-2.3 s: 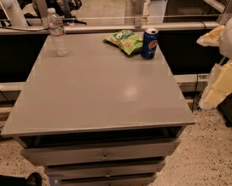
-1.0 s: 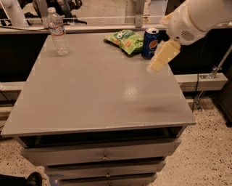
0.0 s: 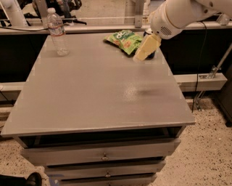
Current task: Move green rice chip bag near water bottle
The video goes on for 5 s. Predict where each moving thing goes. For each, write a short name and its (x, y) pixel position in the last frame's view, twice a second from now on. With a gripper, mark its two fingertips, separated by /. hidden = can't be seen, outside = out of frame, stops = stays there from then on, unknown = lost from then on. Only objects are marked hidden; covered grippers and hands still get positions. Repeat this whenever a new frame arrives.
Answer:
green rice chip bag: (125, 42) (125, 42) (125, 42) (125, 42) (125, 42) (125, 42) (125, 41) (125, 41) (125, 40) (118, 35) (112, 31)
robot gripper: (136, 60)/(149, 18) (126, 55)/(141, 17) (117, 50)/(133, 15) (112, 50)/(127, 19) (111, 52)/(124, 23) (112, 55)/(125, 27) (114, 52)/(123, 30) (115, 45)/(120, 33) (116, 39)/(117, 35) (110, 33)/(110, 30) (103, 28)/(103, 24)

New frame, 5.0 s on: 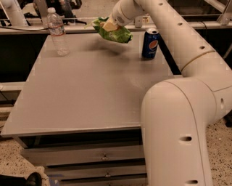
green rice chip bag: (112, 31) (111, 31) (107, 33) (102, 36) (96, 39) (92, 41) (90, 43) (89, 43) stops
clear water bottle: (58, 33) (58, 33) (58, 33) (58, 33) (58, 33) (57, 33) (55, 33) (54, 33) (53, 33) stops
robot gripper: (103, 28)/(103, 24) (102, 28)/(102, 25) (99, 31)/(100, 25) (95, 35)/(97, 27) (90, 39)/(91, 31) (86, 42)/(87, 33) (84, 43)/(85, 34) (83, 44)/(84, 34) (83, 47)/(83, 35) (84, 50)/(84, 33) (87, 52)/(88, 25)

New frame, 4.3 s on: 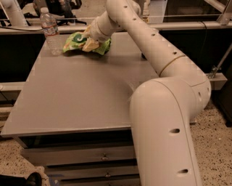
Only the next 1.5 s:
robot gripper: (83, 50)/(83, 35) (86, 52)/(87, 28) (90, 53)/(91, 21) (92, 54)/(93, 16)

